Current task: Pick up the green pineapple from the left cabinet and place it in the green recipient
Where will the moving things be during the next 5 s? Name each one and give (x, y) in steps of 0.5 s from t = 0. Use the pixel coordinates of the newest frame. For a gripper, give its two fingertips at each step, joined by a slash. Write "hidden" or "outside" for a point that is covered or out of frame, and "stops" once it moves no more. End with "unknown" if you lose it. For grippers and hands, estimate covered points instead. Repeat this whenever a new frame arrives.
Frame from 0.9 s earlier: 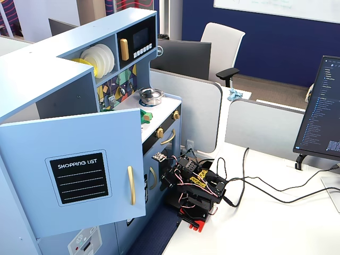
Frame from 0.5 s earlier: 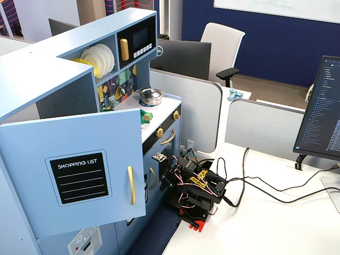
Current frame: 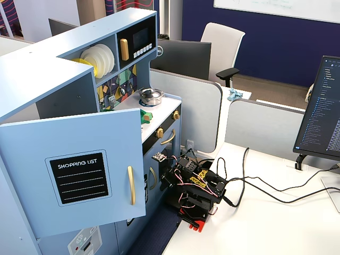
black robot gripper: (160, 189)/(163, 191) (160, 190)/(163, 192) (133, 191)/(135, 194) (121, 180)/(124, 189) (111, 172)/(113, 184) (101, 167)/(104, 181) (94, 164)/(98, 179) (92, 165)/(94, 178) (89, 166)/(91, 177) (94, 161)/(96, 170) (112, 145)/(113, 153)

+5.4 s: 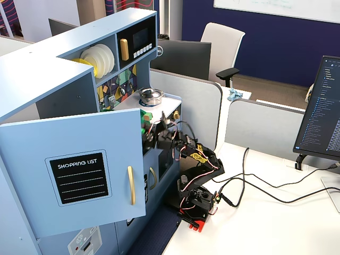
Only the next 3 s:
green toy pineapple: (136, 131) (141, 109) (124, 101) hidden hidden hidden hidden
black robot gripper: (126, 133)/(127, 140) (132, 108)/(130, 114) (115, 100)/(113, 105) (113, 101)/(110, 108) (111, 103)/(107, 110) (120, 113)/(118, 122) (140, 156)/(141, 165)

